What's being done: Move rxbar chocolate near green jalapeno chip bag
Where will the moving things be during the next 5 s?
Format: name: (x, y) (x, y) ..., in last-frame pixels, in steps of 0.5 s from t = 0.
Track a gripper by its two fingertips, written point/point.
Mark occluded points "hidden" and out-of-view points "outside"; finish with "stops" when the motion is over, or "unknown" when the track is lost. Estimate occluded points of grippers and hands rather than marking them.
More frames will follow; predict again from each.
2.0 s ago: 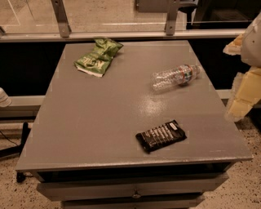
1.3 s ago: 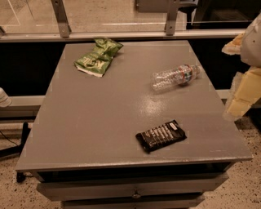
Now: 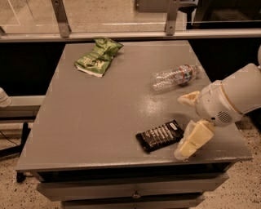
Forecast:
black rxbar chocolate bar: (161, 136) (161, 136) (161, 136) (155, 145) (152, 152) stops
robot gripper with yellow fingers: (178, 100)/(177, 157) (171, 107)/(170, 160) (165, 117)/(163, 160) (162, 127)/(160, 147) (163, 132)/(164, 137) (164, 133)/(165, 138) (165, 135)/(166, 140) (159, 133)/(157, 156) (160, 119)/(155, 180) (161, 119)/(153, 186) (155, 129)/(146, 186)

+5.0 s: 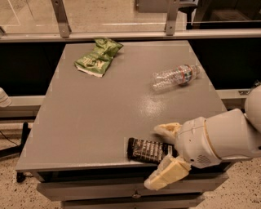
black rxbar chocolate bar: (152, 152) (151, 153) (150, 155) (151, 146) (155, 116) (152, 112) (148, 100) (141, 76) (133, 55) (132, 48) (131, 48)
robot gripper with yellow fingers: (155, 129)/(146, 186) (148, 139)/(144, 168) (147, 142)/(144, 163) (148, 133)/(146, 154) (152, 102)/(149, 123) (150, 99)/(147, 119) (147, 87)/(144, 108) (140, 64)/(136, 82) (133, 44)/(129, 60) (130, 39)/(128, 53) (127, 40)/(127, 53)

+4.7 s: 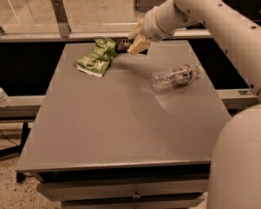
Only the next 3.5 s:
black rxbar chocolate bar: (131, 46) (130, 49) (130, 53) (128, 54) (130, 58) (131, 62) stops
robot gripper with yellow fingers: (128, 38)/(128, 51) (126, 42)/(127, 54) (124, 46)/(126, 58) (123, 47)/(125, 59) (125, 40)/(127, 65) (129, 31)/(131, 73) (136, 26)/(135, 72) (142, 23)/(138, 69)

